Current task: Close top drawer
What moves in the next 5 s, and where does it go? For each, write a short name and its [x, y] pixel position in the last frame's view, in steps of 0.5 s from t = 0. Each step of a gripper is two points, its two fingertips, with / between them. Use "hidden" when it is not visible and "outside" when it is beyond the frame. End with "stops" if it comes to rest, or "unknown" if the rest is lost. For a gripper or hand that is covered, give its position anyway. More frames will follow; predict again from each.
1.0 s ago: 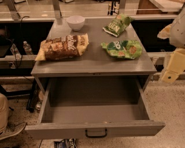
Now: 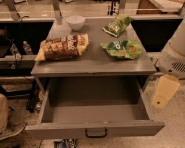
gray drawer with black handle: [95, 109] [95, 109] [95, 109] [95, 109] [95, 109] [95, 109] [95, 109] [95, 105] [95, 105] [94, 99] [94, 94]
robot gripper: [155, 109]/[160, 97] [148, 132]/[152, 124] [147, 134]/[151, 128] [143, 140]/[147, 135] [141, 144]/[144, 139] [138, 144]/[141, 140] [132, 140]/[135, 136] [128, 134]/[132, 131] [126, 130]/[130, 128] [121, 119]/[125, 118] [117, 109]/[121, 107]

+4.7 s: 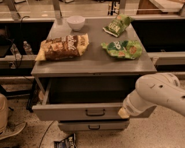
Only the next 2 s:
gray drawer with black handle: [94, 97] [94, 92] [94, 89] [93, 88] [93, 86]
robot gripper: [120, 115]/[124, 114] [116, 105]/[120, 104] [114, 101]/[118, 100] [114, 100]/[118, 98] [114, 98]/[119, 97]

